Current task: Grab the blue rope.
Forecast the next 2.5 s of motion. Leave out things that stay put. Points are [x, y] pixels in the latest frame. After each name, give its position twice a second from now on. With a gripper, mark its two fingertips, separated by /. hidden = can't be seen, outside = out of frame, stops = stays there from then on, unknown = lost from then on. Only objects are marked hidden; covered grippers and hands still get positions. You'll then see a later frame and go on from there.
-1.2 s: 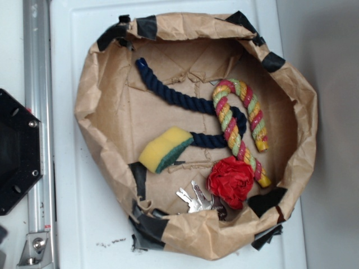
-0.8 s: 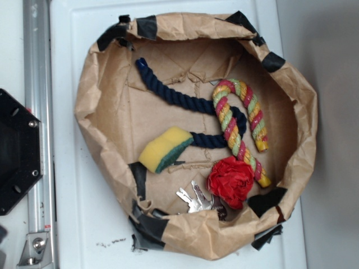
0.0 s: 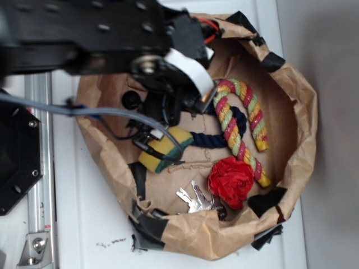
dark blue rope: [194, 108] [194, 108] [194, 108] [190, 106] [182, 103] [177, 101]
yellow and green sponge: [165, 149] [161, 150] [164, 149] [164, 150] [162, 152] [160, 155]
red crumpled paper: [231, 182] [230, 181] [227, 179] [225, 178] stops
black robot gripper: [151, 119]/[167, 81] [159, 115]/[174, 83] [165, 106]/[173, 89] [163, 100]/[168, 89] [156, 98]/[160, 86] [150, 95]/[153, 83]

